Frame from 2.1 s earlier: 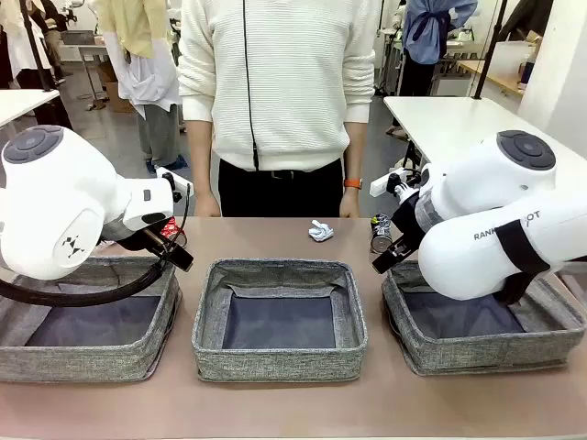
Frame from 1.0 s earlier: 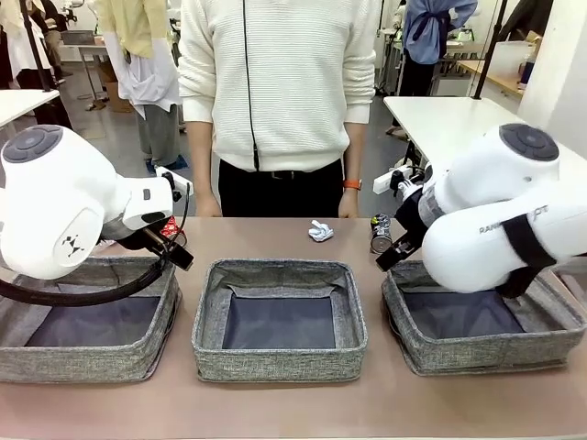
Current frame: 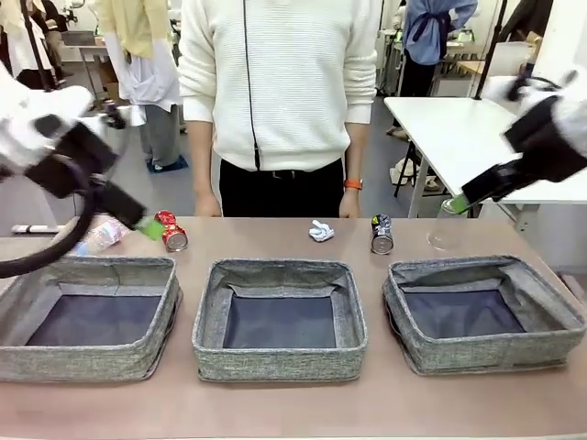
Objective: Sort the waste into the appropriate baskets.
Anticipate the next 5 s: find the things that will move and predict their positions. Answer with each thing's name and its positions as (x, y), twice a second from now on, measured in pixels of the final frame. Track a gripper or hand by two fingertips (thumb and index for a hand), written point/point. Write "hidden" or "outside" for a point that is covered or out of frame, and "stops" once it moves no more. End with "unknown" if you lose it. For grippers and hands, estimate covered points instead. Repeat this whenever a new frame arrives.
hand on the right: (341, 223)/(348, 234) (342, 220)/(348, 230) (342, 217)/(348, 227) (342, 212)/(340, 217) (352, 187)/(369, 203) (355, 182)/(377, 201) (356, 182)/(379, 202) (354, 183)/(377, 203) stops
robot's left gripper: (162, 234)/(141, 222) (24, 208)/(49, 228) (21, 191)/(50, 219) (6, 189)/(39, 218) stops
robot's right gripper: (488, 195)/(452, 206) (557, 219)/(555, 188) (570, 213)/(582, 167) (578, 213)/outside (577, 213)/outside (577, 213)/outside (548, 203)/(544, 165) (455, 210)/(423, 200) (456, 209)/(425, 199) (429, 216)/(393, 207) (410, 227)/(373, 219)

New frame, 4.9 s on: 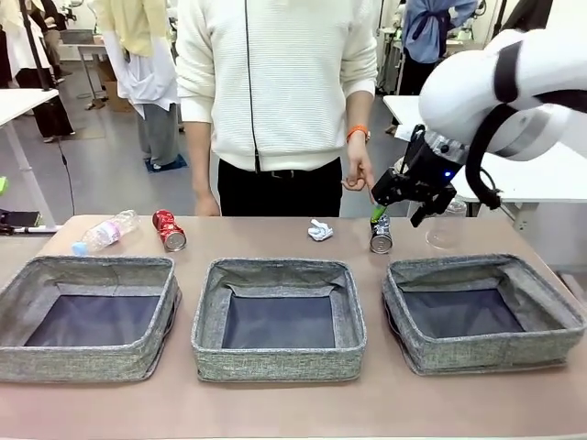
crushed black can: (382, 234) (382, 234) (382, 234) (382, 234) (382, 235) (382, 235) (399, 227) (442, 204) (437, 201) (420, 202) (366, 173)
hand on the left: (217, 225)/(210, 236) (220, 225)/(212, 236) (220, 225)/(212, 236) (219, 225)/(212, 236) (219, 225)/(212, 236) (219, 225)/(212, 236) (219, 225)/(211, 236) (217, 227)/(209, 238) (207, 226)/(201, 237) (196, 225)/(190, 236) (201, 226)/(194, 237)
hand on the right: (351, 183)/(374, 203) (351, 185)/(374, 204) (351, 185)/(373, 204) (350, 185)/(372, 204) (349, 184)/(372, 204) (348, 183)/(371, 204) (344, 193)/(363, 212) (335, 220)/(343, 232) (324, 225)/(330, 236) (312, 224)/(318, 235) (317, 224)/(322, 235)
robot's right gripper: (413, 225)/(376, 217) (403, 234)/(367, 226) (396, 237)/(363, 229) (393, 239)/(362, 231) (387, 241)/(368, 236) (385, 240)/(371, 237) (399, 234)/(385, 230) (453, 204)/(434, 200) (462, 230)/(441, 224) (447, 226)/(427, 220) (376, 183)/(350, 178)

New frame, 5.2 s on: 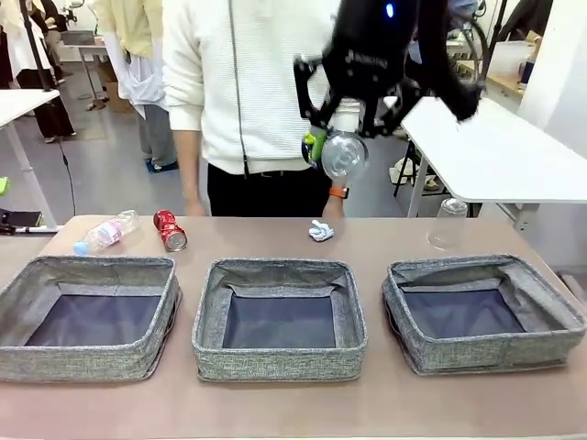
crushed black can: (335, 153) (332, 99) (319, 68) (301, 63) (306, 67) (305, 66) (305, 66) (305, 66) (310, 70) (336, 93) (441, 160)
hand on the left: (206, 226)/(199, 237) (234, 224)/(226, 235) (234, 224)/(227, 235) (227, 226)/(221, 237) stops
hand on the right: (323, 224)/(327, 235) (344, 224)/(349, 235) (345, 224)/(350, 235) (335, 224)/(340, 235) (335, 223)/(340, 234) (331, 219)/(336, 227) (347, 209)/(357, 219) (397, 193)/(420, 216) (410, 194)/(445, 217) stops
robot's right gripper: (349, 162)/(320, 156) (350, 116)/(317, 108) (341, 86)/(308, 76) (315, 80)/(284, 67) (320, 82)/(288, 70) (320, 82)/(288, 70) (320, 82)/(288, 70) (320, 82)/(288, 70) (320, 82)/(288, 70) (346, 106)/(317, 96) (462, 176)/(435, 166)

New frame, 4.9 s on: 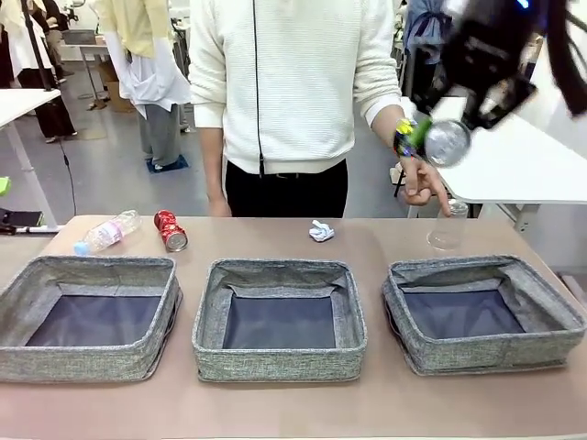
crushed black can: (433, 141) (472, 236) (487, 263) (486, 266) (469, 284) (446, 314) (449, 321) stops
hand on the left: (230, 226)/(224, 237) (230, 226)/(224, 237) (229, 227)/(223, 238) (229, 227)/(223, 238) (229, 227)/(222, 238) (226, 227)/(220, 238) (216, 226)/(209, 237) (198, 225)/(191, 236) (196, 225)/(190, 236) (205, 226)/(198, 237) (228, 224)/(221, 235)
hand on the right: (411, 193)/(449, 215) (410, 194)/(448, 216) (410, 195)/(448, 218) (410, 196)/(448, 219) (408, 196)/(447, 219) (399, 193)/(430, 216) (364, 200)/(379, 219) (316, 221)/(322, 232) (310, 224)/(317, 235) (316, 224)/(322, 235) (339, 225)/(343, 236)
robot's right gripper: (444, 157)/(417, 147) (480, 244)/(458, 233) (497, 271)/(473, 260) (497, 274)/(473, 263) (512, 276)/(462, 254) (512, 269)/(458, 243) (490, 257)/(440, 227) (459, 195)/(435, 133) (471, 185)/(462, 111) (466, 182)/(455, 107) (468, 181)/(457, 106)

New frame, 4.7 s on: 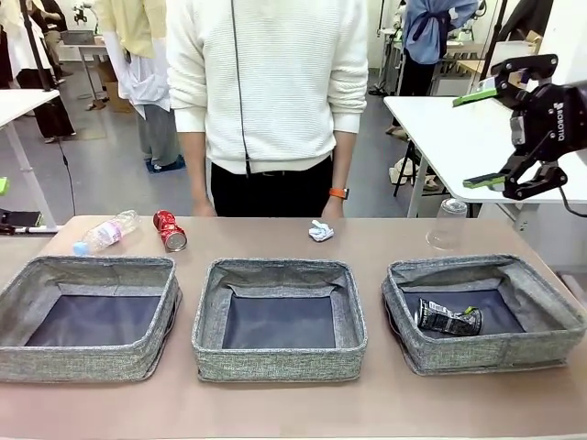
hand on the left: (215, 226)/(208, 237) (238, 223)/(230, 234) (226, 203)/(226, 209) (188, 187)/(173, 203) (159, 175)/(130, 199) (159, 175)/(129, 200) (160, 175)/(131, 200) (162, 176)/(133, 200) stops
hand on the right: (323, 225)/(328, 236) (349, 225)/(353, 236) (341, 226)/(344, 237) (334, 225)/(338, 236) stops
robot's left gripper: (6, 190)/(39, 218) (6, 190)/(39, 218) (6, 190)/(39, 218) (6, 190)/(39, 218) (6, 190)/(39, 218) (38, 180)/(37, 196) (67, 194)/(32, 182) (68, 191)/(34, 180) (91, 194)/(64, 183) (108, 194)/(85, 181) (117, 205)/(100, 191)

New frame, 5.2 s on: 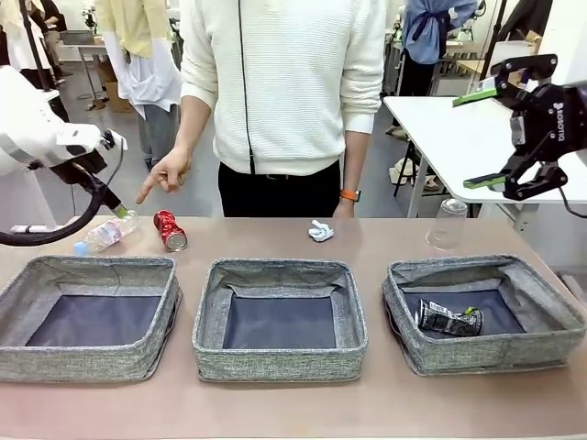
clear plastic bottle with blue cap: (108, 233) (108, 233) (108, 233) (106, 232) (106, 230) (104, 227) (61, 208) (18, 188) (20, 189) (66, 143) (149, 115)
hand on the left: (164, 178)/(138, 203) (167, 179)/(141, 204) (170, 180)/(144, 205) (171, 179)/(145, 205) (170, 179)/(144, 204) (168, 178)/(142, 202) (185, 201)/(168, 219) (202, 225)/(194, 236) (203, 225)/(195, 236) (206, 225)/(199, 236) (223, 226)/(217, 237)
hand on the right: (333, 225)/(338, 236) (331, 225)/(336, 236) (331, 225)/(336, 236) (331, 225)/(336, 236) (331, 225)/(335, 236) (327, 225)/(332, 236) (319, 223)/(325, 234) (311, 222)/(318, 233) (312, 220)/(321, 231) (314, 221)/(321, 232) (327, 224)/(332, 235)
robot's left gripper: (122, 214)/(106, 201) (124, 231)/(110, 219) (122, 239)/(107, 227) (116, 239)/(111, 236) (118, 236)/(113, 233) (114, 233)/(110, 230) (61, 198)/(56, 196) (35, 199)/(31, 198) (32, 198)/(29, 196) (94, 152)/(85, 153) (183, 131)/(168, 133)

